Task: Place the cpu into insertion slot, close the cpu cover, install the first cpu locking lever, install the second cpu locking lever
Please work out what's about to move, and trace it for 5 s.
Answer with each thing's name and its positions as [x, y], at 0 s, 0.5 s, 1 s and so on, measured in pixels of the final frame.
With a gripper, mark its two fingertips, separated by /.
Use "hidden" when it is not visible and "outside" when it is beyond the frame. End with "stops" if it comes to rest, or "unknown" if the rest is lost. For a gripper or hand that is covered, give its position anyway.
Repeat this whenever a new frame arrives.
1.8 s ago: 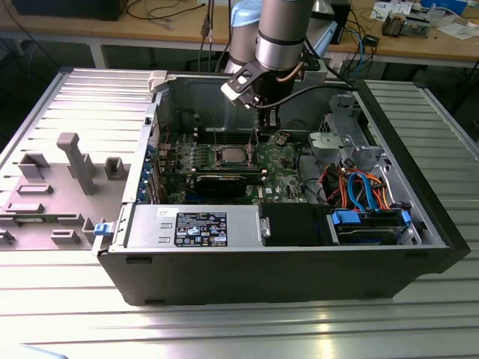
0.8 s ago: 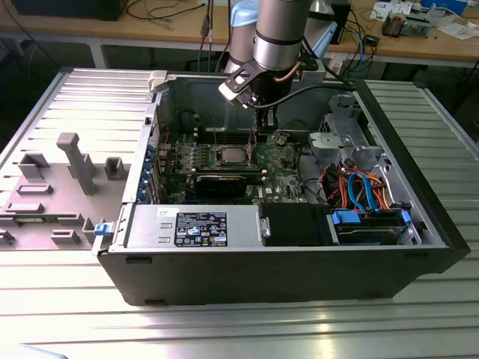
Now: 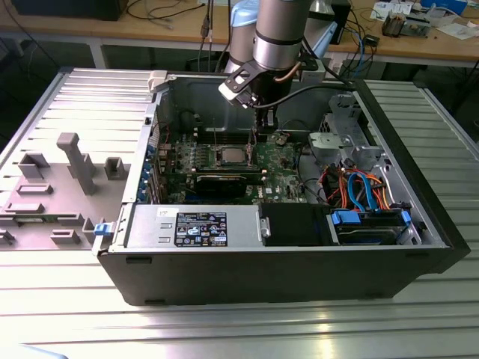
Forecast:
metal CPU socket cover: [250, 148] [243, 151] [236, 154] stops
gripper: [260, 144]/[260, 144] [259, 144]/[259, 144] [256, 144]/[256, 144] [252, 145]/[252, 144] [248, 146]/[248, 146] [241, 147]/[241, 147] [236, 149]/[236, 148] [236, 149]/[236, 148] [236, 149]/[236, 148] [236, 149]/[236, 148] [230, 151]/[230, 151]

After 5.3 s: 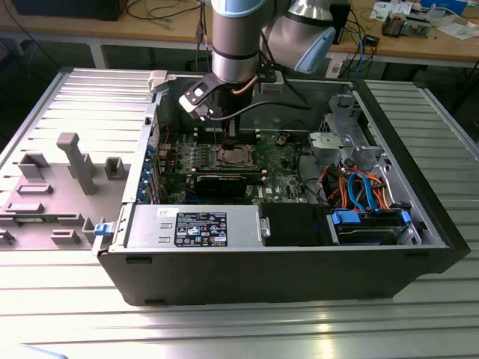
gripper: [228, 152]/[228, 152] [226, 155]/[226, 155] [224, 157]/[224, 157] [224, 159]/[224, 159] [224, 158]/[224, 157] [227, 158]/[227, 157] [227, 153]/[227, 153] [227, 146]/[227, 146] [227, 141]/[227, 140] stops

